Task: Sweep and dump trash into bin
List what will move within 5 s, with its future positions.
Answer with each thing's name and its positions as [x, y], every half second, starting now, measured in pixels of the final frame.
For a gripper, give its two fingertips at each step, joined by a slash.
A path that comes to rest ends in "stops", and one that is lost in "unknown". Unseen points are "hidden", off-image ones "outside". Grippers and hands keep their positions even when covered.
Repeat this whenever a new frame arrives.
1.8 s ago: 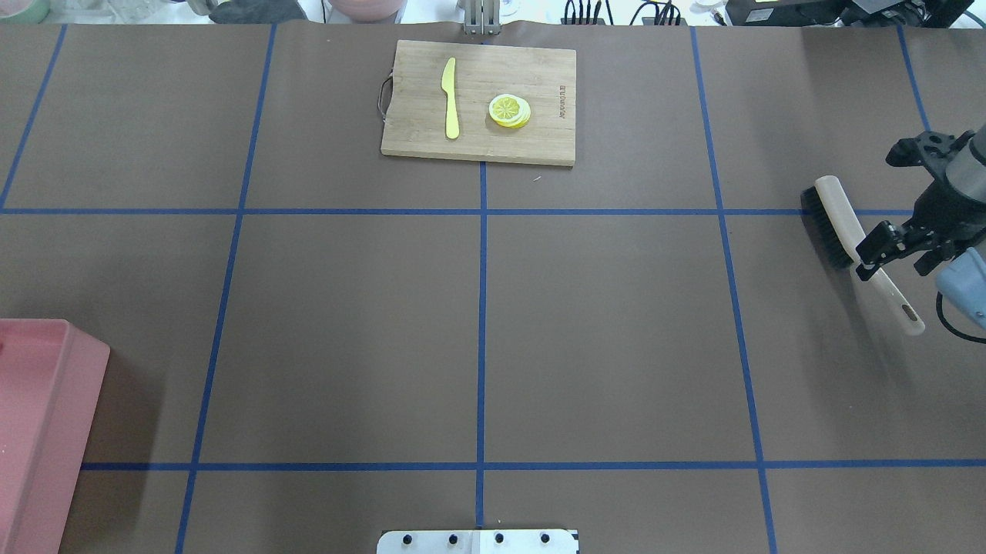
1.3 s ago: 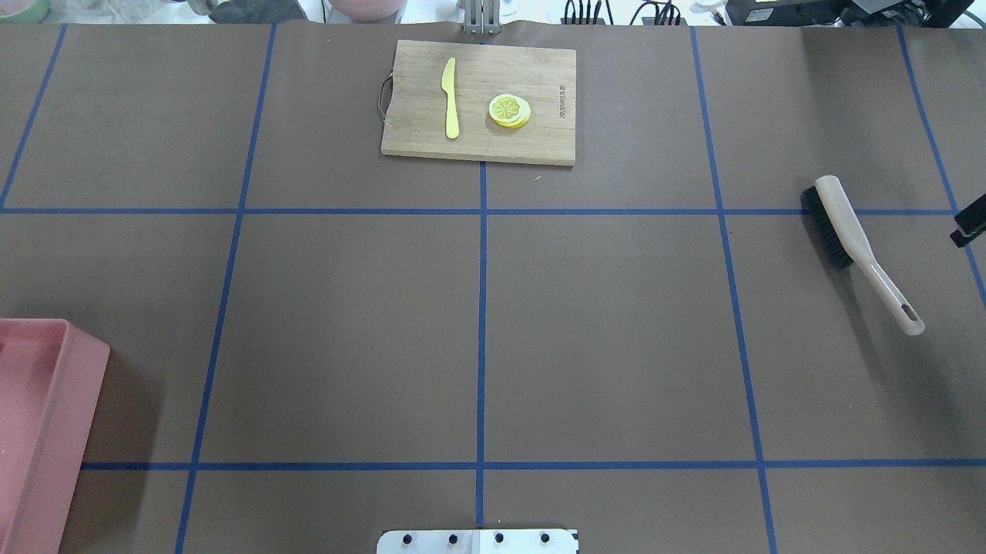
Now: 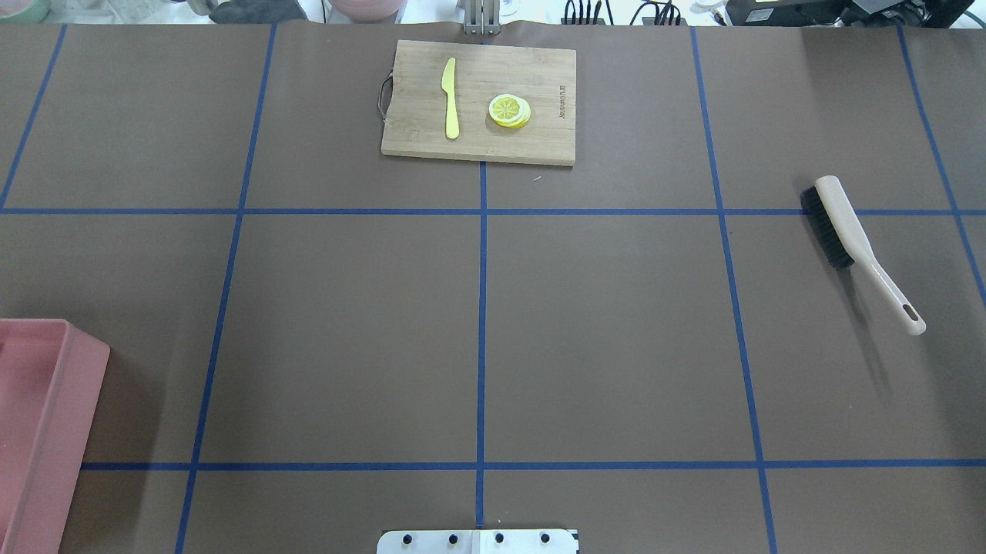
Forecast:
small tan toy food piece: hidden hidden hidden hidden hidden hidden [25, 401] [52, 380] stops
lumpy golden-brown toy food piece: hidden hidden hidden hidden hidden hidden [3, 480] hidden hidden hidden [0, 528]

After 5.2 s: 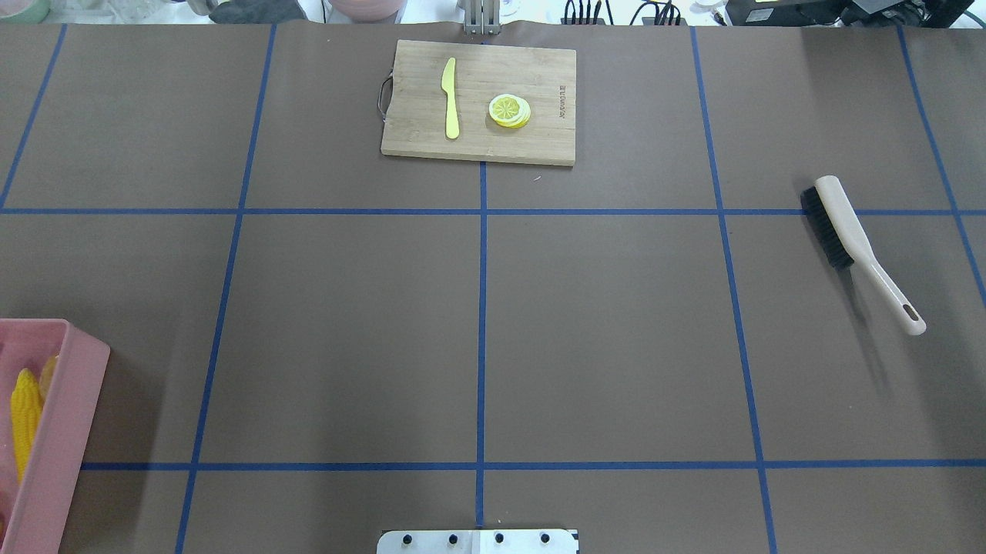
beige dustpan: hidden hidden hidden hidden [3, 163] [12, 157] [105, 175] [193, 201] [272, 226] [312, 233] [348, 252]
robot's left gripper: outside outside outside outside outside outside [0, 238]/[9, 257] [110, 249]/[114, 269] [188, 242]/[187, 262] [232, 239]/[230, 258] [278, 251]/[275, 269]

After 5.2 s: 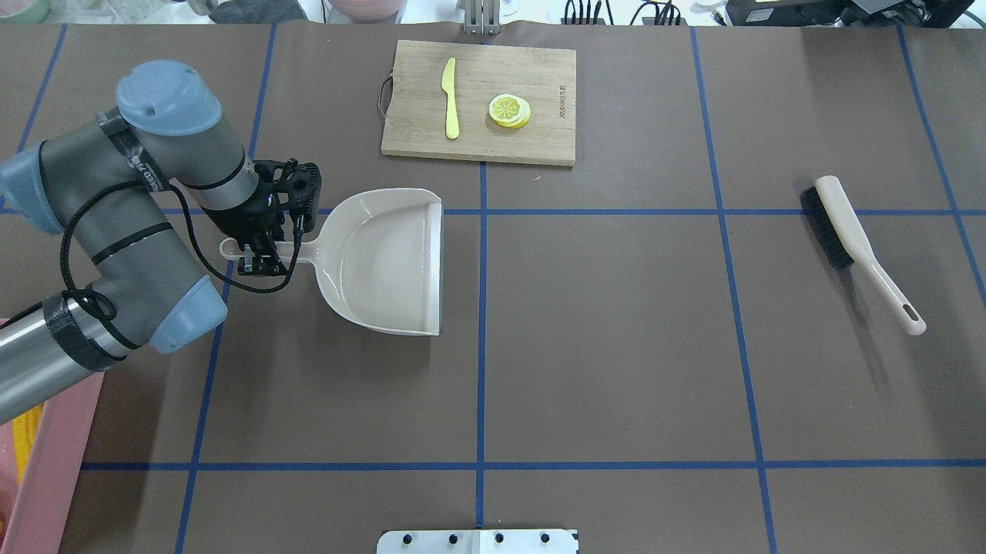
robot's left gripper: [286, 260]/[282, 278] [290, 267]/[287, 285] [292, 263]/[287, 288] [290, 241]/[279, 292] [240, 183]/[236, 237] [117, 114]/[143, 163] outside/[61, 136] outside outside outside outside

